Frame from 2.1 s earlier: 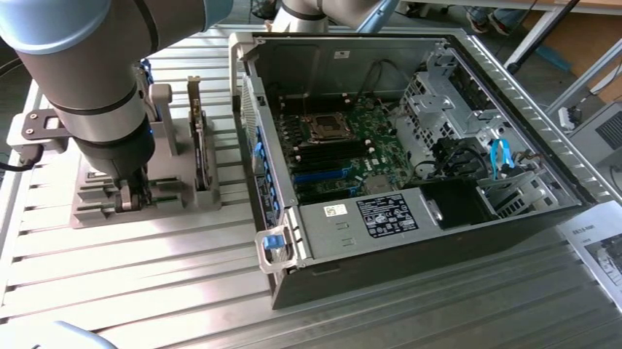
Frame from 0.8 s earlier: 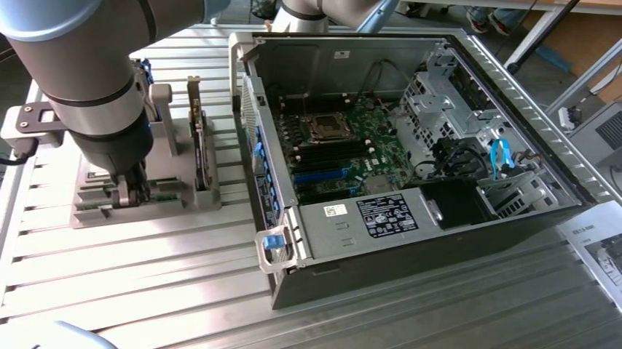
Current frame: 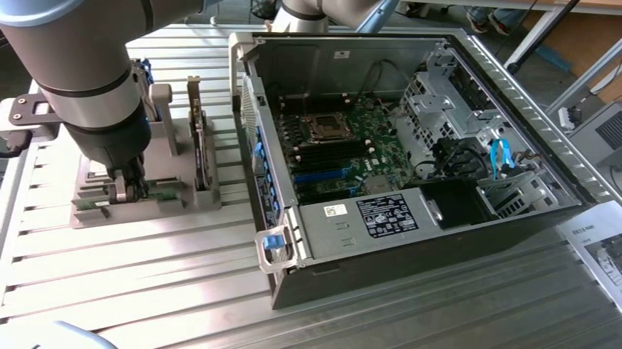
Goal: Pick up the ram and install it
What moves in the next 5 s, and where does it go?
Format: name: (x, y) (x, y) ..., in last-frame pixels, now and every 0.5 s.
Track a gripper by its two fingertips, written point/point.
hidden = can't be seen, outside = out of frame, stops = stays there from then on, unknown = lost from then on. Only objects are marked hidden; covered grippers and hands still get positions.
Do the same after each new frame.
green RAM stick: (123, 199) (122, 197) (121, 194) (120, 192) (118, 189) (117, 187) (116, 184) (114, 182) (113, 180) (111, 176) (109, 174)
black robot gripper: (138, 198)/(138, 195) (137, 196)/(137, 193) (136, 193)/(136, 191) (136, 191)/(136, 188) (135, 188)/(135, 185) (133, 185)/(133, 182) (132, 182)/(132, 179) (131, 180)/(131, 177) (129, 178)/(129, 175) (128, 174)/(128, 172) (126, 172)/(126, 169)

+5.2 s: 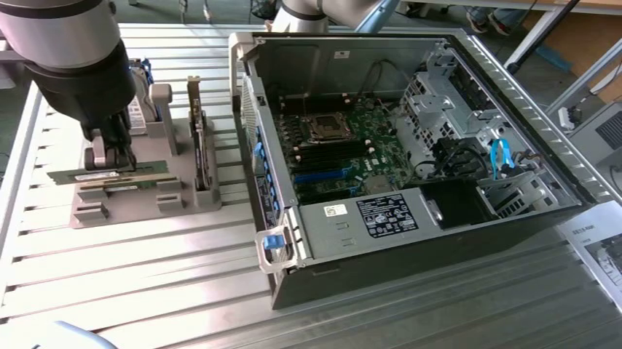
green RAM stick: (108, 173) (106, 169) (104, 166) (101, 161) (98, 157) (96, 153) (94, 150) (91, 146) (89, 142) (86, 137) (83, 132)
black robot gripper: (125, 171)/(125, 168) (124, 167)/(124, 165) (121, 164)/(121, 161) (119, 158)/(119, 155) (117, 154)/(117, 151) (115, 150)/(115, 147) (113, 146)/(113, 144) (111, 142)/(111, 139) (108, 138)/(108, 135) (106, 133)/(106, 130) (104, 128)/(104, 125)

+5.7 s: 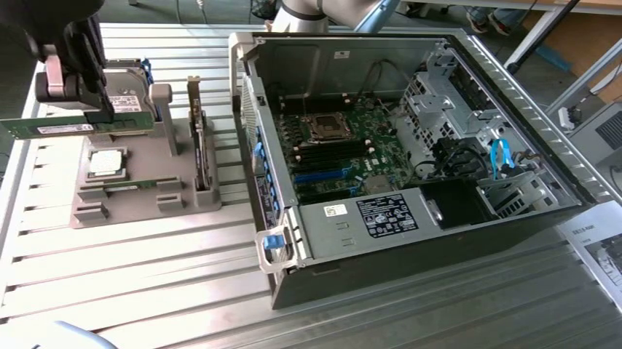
green RAM stick: (79, 125) (76, 122) (75, 121) (78, 121) (84, 120) (92, 120) (100, 119) (111, 119) (121, 118) (130, 118) (139, 117)
black robot gripper: (100, 121)/(100, 118) (98, 118)/(98, 115) (98, 117)/(98, 114) (101, 117)/(101, 114) (106, 117)/(106, 114) (114, 116)/(114, 113) (123, 115)/(123, 112) (134, 115)/(134, 112) (143, 114)/(143, 111) (152, 114)/(152, 111) (161, 113)/(161, 110)

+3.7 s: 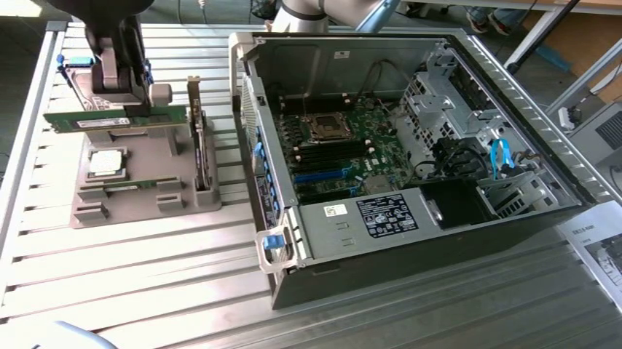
green RAM stick: (116, 118) (125, 118) (133, 117) (144, 117) (155, 116) (169, 115) (181, 114) (194, 114) (216, 112) (254, 110) (269, 109)
black robot gripper: (138, 114)/(138, 111) (147, 114)/(147, 111) (155, 114)/(155, 111) (165, 113)/(165, 110) (177, 112)/(177, 109) (189, 112)/(189, 109) (202, 111)/(202, 108) (214, 110)/(214, 107) (237, 109)/(237, 106) (274, 106)/(274, 103) (290, 105)/(290, 102)

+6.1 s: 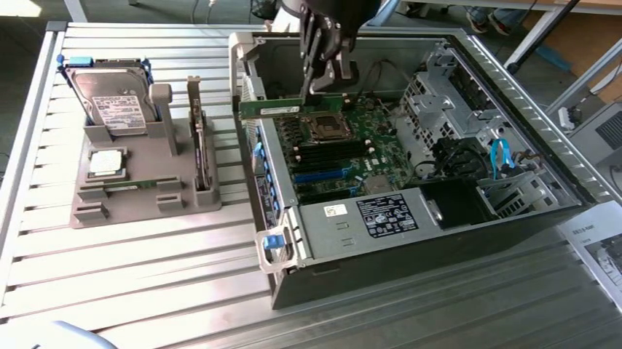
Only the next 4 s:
green RAM stick: (292, 108) (302, 106) (314, 106) (324, 106) (334, 105) (344, 105) (353, 104) (362, 103) (368, 103)
black robot gripper: (311, 104)/(311, 101) (322, 103)/(322, 101) (333, 103)/(333, 100) (343, 102)/(343, 99) (353, 101)/(353, 99) (363, 101)/(363, 98) (372, 100)/(372, 97) (381, 99)/(381, 96) (388, 99)/(388, 96)

